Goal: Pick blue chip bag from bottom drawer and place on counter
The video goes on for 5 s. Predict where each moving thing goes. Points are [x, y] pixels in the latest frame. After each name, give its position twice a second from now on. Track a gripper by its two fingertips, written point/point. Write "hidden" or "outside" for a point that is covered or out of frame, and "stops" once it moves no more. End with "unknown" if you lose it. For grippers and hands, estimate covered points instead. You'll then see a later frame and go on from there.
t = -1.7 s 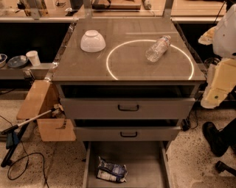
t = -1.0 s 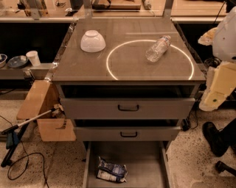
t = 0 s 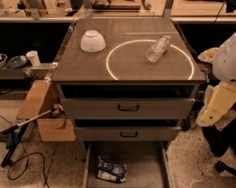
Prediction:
robot gripper with yellow fingers: [200, 124]/[199, 58] [194, 132]/[192, 69] [190, 138]/[188, 77] [189, 144]/[185, 84] [188, 151]/[186, 93] [184, 156]/[183, 100] [179, 159]/[180, 105] [173, 162]/[176, 111] [171, 164]/[174, 115] [169, 167]/[173, 118] [165, 170]/[169, 124]

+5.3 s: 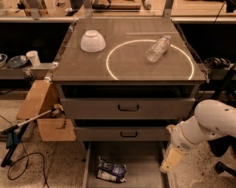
robot gripper with yellow fingers: [162, 171]/[167, 127] [163, 171]/[167, 128] [164, 168]/[165, 124] [163, 165]/[161, 121] [157, 169]/[156, 123] [149, 169]/[150, 128] [147, 169]/[148, 130] [143, 174]/[145, 134] [140, 177]/[141, 138] [139, 178]/[140, 140] [136, 182]/[138, 143]

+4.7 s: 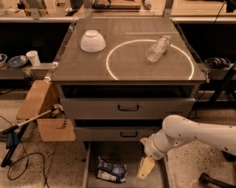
robot gripper with yellow fingers: [139, 179]/[140, 141] [134, 183]/[136, 144] [128, 181]/[131, 144] [122, 176]/[126, 142] [120, 174]/[124, 142] [116, 173]/[120, 142] [115, 173]/[119, 143] [117, 175]/[121, 146] [118, 178]/[122, 150] [118, 181]/[122, 153] [117, 183]/[122, 156]

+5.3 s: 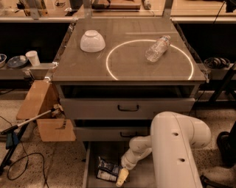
blue chip bag: [111, 171] [110, 173] [110, 174] [109, 174] [109, 174] [109, 174] [108, 175] [110, 174] [110, 174] [112, 172] [115, 169]
robot gripper with yellow fingers: [118, 186]/[122, 159] [121, 187]/[123, 165] [121, 187]/[123, 167] [120, 187]/[122, 166] [119, 187]/[122, 167] [117, 187]/[121, 167] [116, 185]/[118, 173] [117, 181]/[118, 176] [117, 181]/[119, 176] [120, 179]/[122, 174] [123, 177]/[125, 171]

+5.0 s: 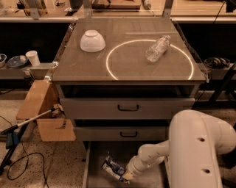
blue chip bag: [115, 169] [116, 165] [118, 163] [120, 162] [122, 160] [123, 157] [123, 153] [124, 151] [125, 148] [127, 143] [129, 140]
robot gripper with yellow fingers: [123, 177]/[125, 171] [125, 173]/[127, 168] [127, 172]/[129, 166] [129, 171]/[132, 164] [132, 170]/[135, 163] [133, 166]/[135, 159] [133, 162]/[136, 155] [134, 161]/[137, 154] [135, 158]/[138, 151] [139, 155]/[142, 147] [142, 152]/[145, 144]

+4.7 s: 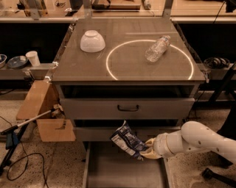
blue chip bag: [128, 141] [129, 139] [131, 136] [131, 133] [131, 130] [131, 127] [133, 118] [135, 109] [136, 102] [134, 95] [131, 91]
robot gripper with yellow fingers: [140, 153]/[144, 145] [142, 151]/[146, 143] [144, 149]/[148, 140] [145, 146]/[150, 138] [145, 144]/[149, 135] [145, 141]/[150, 131] [147, 133]/[152, 124] [150, 126]/[155, 116] [150, 119]/[156, 108] [149, 113]/[156, 102] [146, 109]/[152, 98]

